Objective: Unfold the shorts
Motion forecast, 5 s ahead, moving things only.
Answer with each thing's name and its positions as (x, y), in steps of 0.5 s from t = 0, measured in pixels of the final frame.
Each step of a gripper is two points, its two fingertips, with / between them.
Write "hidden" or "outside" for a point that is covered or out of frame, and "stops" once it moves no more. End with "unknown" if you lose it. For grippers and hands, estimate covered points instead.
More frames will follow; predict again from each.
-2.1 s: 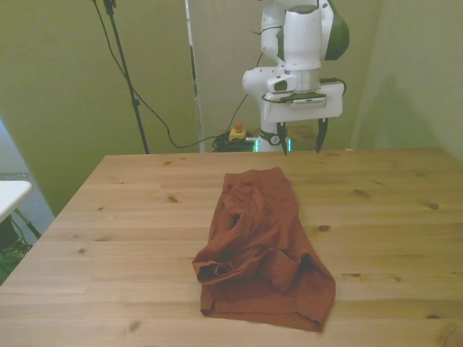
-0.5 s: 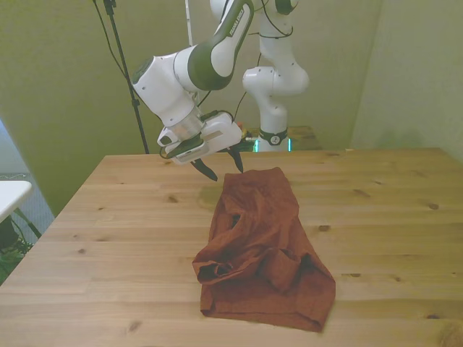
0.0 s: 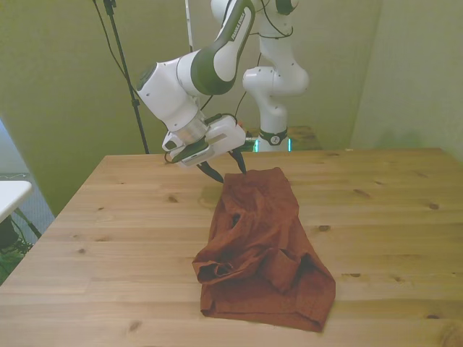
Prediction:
rust-orange shorts: (264, 256) (264, 256) (265, 256) (265, 254) (268, 250) (272, 246) (276, 243) stops
gripper: (221, 179)/(245, 171) (228, 180)/(242, 174) (234, 176)/(237, 175) (251, 154)/(251, 154) (291, 137)/(291, 137) (302, 142)/(302, 142) (314, 148)/(318, 145) (300, 148)/(317, 142) (234, 200)/(271, 200) (212, 209)/(241, 224) (223, 216)/(251, 233)

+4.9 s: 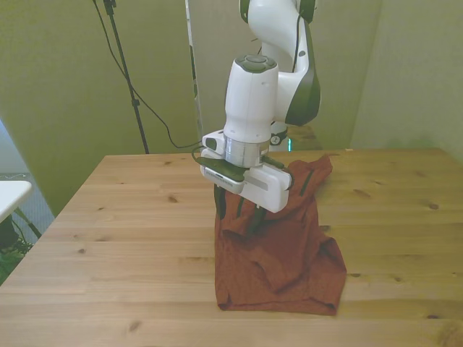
rust-orange shorts: (276, 243) (276, 243) (276, 243) (276, 242) (278, 240) (282, 239) (290, 239) (297, 241) (306, 244) (317, 250) (320, 252)
gripper: (222, 215)/(249, 232) (230, 220)/(248, 231) (235, 223)/(243, 228) (249, 224)/(249, 224) (298, 221)/(298, 221) (343, 246)/(343, 246) (378, 250)/(378, 250) (400, 248)/(400, 248) (421, 248)/(421, 248) (437, 258)/(437, 258) (439, 266)/(441, 267)

